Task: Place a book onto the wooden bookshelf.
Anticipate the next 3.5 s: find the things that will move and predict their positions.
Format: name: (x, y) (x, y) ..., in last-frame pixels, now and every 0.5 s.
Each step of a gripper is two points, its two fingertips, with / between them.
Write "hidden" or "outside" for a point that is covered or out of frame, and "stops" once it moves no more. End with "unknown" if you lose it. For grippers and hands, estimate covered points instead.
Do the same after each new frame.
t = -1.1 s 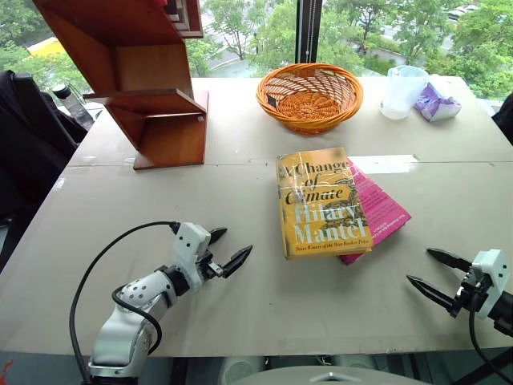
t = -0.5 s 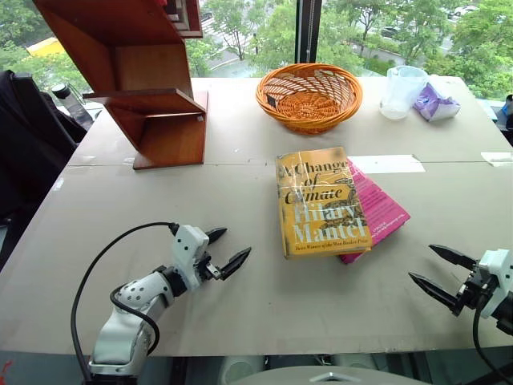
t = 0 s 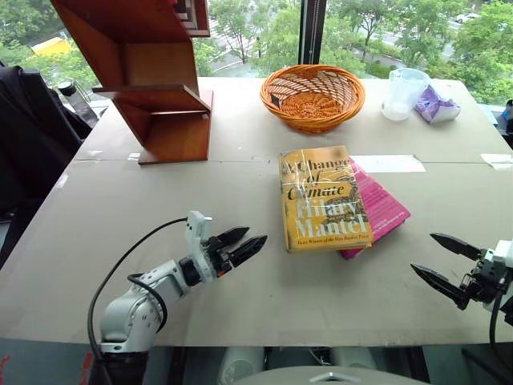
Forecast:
yellow book: (325, 198) (319, 176) (311, 149) (292, 89) (197, 59) (143, 50) (144, 66) (137, 71)
left gripper: (268, 236)/(250, 227) (285, 209)/(270, 205) (294, 184)/(282, 184) (278, 132)/(269, 137) (200, 71)/(195, 84) (144, 36)/(139, 61) (182, 107)/(171, 120) (262, 209)/(241, 187)
right gripper: (410, 264)/(430, 234) (411, 253)/(428, 221) (411, 241)/(428, 208) (412, 211)/(427, 175) (411, 171)/(418, 138) (411, 149)/(412, 118) (403, 188)/(412, 160) (394, 241)/(414, 217)

